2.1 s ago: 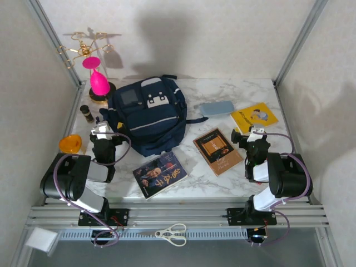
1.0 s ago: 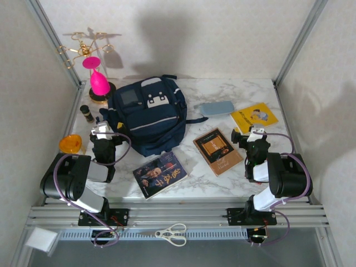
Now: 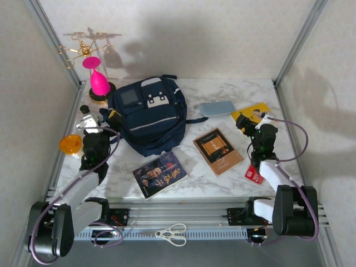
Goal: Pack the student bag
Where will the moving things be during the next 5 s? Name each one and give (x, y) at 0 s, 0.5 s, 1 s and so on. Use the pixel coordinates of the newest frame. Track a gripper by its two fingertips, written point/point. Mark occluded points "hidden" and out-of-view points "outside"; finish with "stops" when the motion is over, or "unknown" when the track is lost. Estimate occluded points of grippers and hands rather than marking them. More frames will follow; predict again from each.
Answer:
navy blue backpack: (147, 115) (147, 115) (147, 115) (147, 115) (151, 113) (157, 112) (154, 117) (151, 121) stops
robot's left gripper: (96, 119)/(113, 112) (106, 126)/(118, 114) (132, 141)/(143, 129) (135, 146)/(147, 135) (138, 149)/(151, 138) (132, 130)/(146, 119) (117, 133)/(132, 122) (109, 135)/(125, 124) (117, 137)/(133, 126) (145, 154)/(161, 147) (140, 154)/(155, 146)
robot's right gripper: (243, 115)/(260, 122) (227, 120)/(240, 129) (187, 120)/(199, 128) (177, 114)/(187, 120) (181, 119)/(182, 119) (181, 121)/(181, 122) (163, 138)/(164, 138) (151, 142)/(161, 145) (183, 127)/(193, 134) (180, 123)/(188, 129) (181, 124)/(181, 124)

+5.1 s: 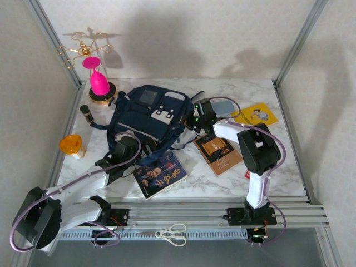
navy blue backpack: (149, 122) (164, 113) (170, 112) (167, 112) (165, 113) (164, 113) (164, 113) (165, 113) (168, 113) stops
robot's left gripper: (137, 151)/(152, 142) (135, 125)/(149, 118) (134, 130)/(149, 126) (162, 145)/(175, 146) (171, 137)/(183, 137) (173, 135)/(182, 135) (178, 132)/(179, 132) (171, 135)/(171, 135) (172, 139)/(172, 139) (177, 140)/(177, 140) (178, 140)/(178, 140)
robot's right gripper: (181, 122)/(181, 122) (190, 115)/(190, 115) (193, 121)/(193, 121) (188, 118)/(188, 118) (187, 117)/(187, 118) (186, 116)/(186, 116) (186, 116)/(186, 116) (189, 114)/(189, 114) (195, 107)/(196, 111) (194, 118)/(200, 134) (183, 126)/(184, 133)

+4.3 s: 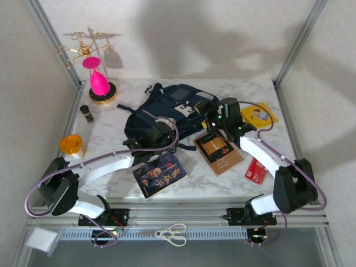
navy blue backpack: (169, 112) (169, 112) (168, 112) (158, 114) (165, 114) (167, 114) (167, 113) (170, 112) (171, 112) stops
light blue pencil case: (219, 108) (219, 108) (219, 108) (219, 108) (228, 102) (228, 102) (229, 101) (230, 99) stops
robot's left gripper: (176, 139)/(176, 139) (178, 140)/(178, 140) (172, 139)/(172, 139) (159, 143)/(159, 143) (167, 148)/(167, 148) (171, 146)/(171, 146) (169, 145)/(170, 145) (158, 146)/(159, 146) (162, 146)/(163, 146) (162, 144)/(162, 144) (159, 138)/(159, 138)
robot's right gripper: (196, 108)/(201, 121) (183, 125)/(186, 139) (179, 125)/(179, 126) (175, 121)/(175, 123) (186, 113)/(191, 121) (173, 128)/(183, 141) (175, 135)/(177, 137) (188, 130)/(189, 130) (177, 130)/(186, 141) (168, 132)/(173, 141) (174, 132)/(175, 132)

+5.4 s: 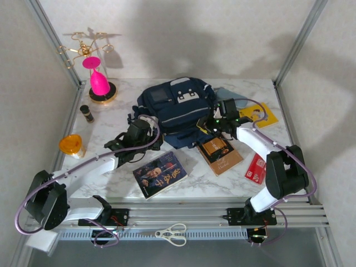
navy blue backpack: (177, 111) (177, 112) (176, 110) (177, 109) (172, 109) (166, 109) (162, 109) stops
robot's left gripper: (161, 137)/(161, 137) (164, 138)/(164, 138) (163, 138)/(163, 138) (159, 137)/(159, 137) (152, 131)/(152, 131) (139, 129)/(139, 129) (135, 131)/(135, 131) (131, 129)/(138, 126) (160, 145)/(170, 142) (196, 163)/(207, 160) (198, 155)/(209, 152)
robot's right gripper: (198, 125)/(200, 128) (182, 131)/(192, 143) (169, 133)/(173, 146) (169, 135)/(169, 136) (180, 129)/(181, 130) (181, 127)/(182, 127) (176, 133)/(176, 134) (165, 135)/(173, 142) (207, 125)/(221, 135) (227, 136)/(240, 147) (217, 146)/(230, 156)

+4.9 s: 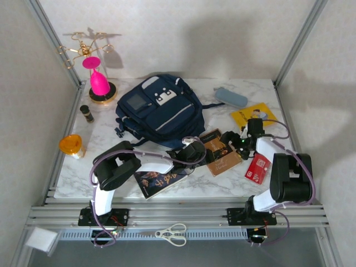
orange and black book: (217, 152) (210, 156) (210, 156) (210, 156) (214, 152) (215, 143) (203, 123) (198, 118) (199, 118) (202, 115) (212, 115)
robot's left gripper: (200, 158)/(211, 155) (193, 149)/(203, 146) (195, 155)/(205, 153) (194, 156)/(205, 153) (195, 156)/(205, 153) (189, 141)/(202, 137) (179, 135)/(190, 130) (191, 130)/(194, 127) (194, 128)/(195, 127) (198, 124)/(199, 123) (196, 125)/(198, 124)
robot's right gripper: (221, 142)/(235, 152) (219, 151)/(231, 162) (215, 157)/(225, 164) (217, 156)/(223, 160) (219, 157)/(221, 158) (222, 141)/(223, 141) (213, 126)/(213, 126) (210, 125)/(211, 125) (212, 122)/(217, 129) (210, 122)/(212, 126) (211, 126)/(212, 127)

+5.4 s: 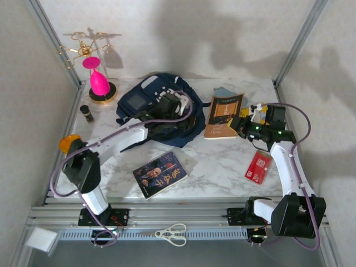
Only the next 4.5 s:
navy blue backpack: (161, 109) (161, 109) (161, 109) (160, 110) (160, 114) (161, 115) stops
orange and black book: (224, 116) (229, 119) (228, 118) (223, 119) (200, 125) (171, 123) (160, 113) (160, 113) hidden hidden
robot's left gripper: (185, 117)/(193, 120) (177, 119)/(185, 124) (179, 121)/(181, 122) (173, 110)/(173, 110) (166, 100)/(167, 100) (164, 98)/(164, 98) (165, 99)/(165, 99) (165, 99)/(165, 99) (165, 99)/(165, 99) (169, 108)/(171, 109)
robot's right gripper: (228, 124)/(230, 126) (233, 126)/(234, 128) (232, 125)/(234, 127) (232, 123)/(233, 125) (205, 132)/(207, 133) (174, 124)/(175, 126) (168, 117)/(175, 121) (171, 131)/(176, 133) (174, 116)/(176, 116) (192, 128)/(196, 130)

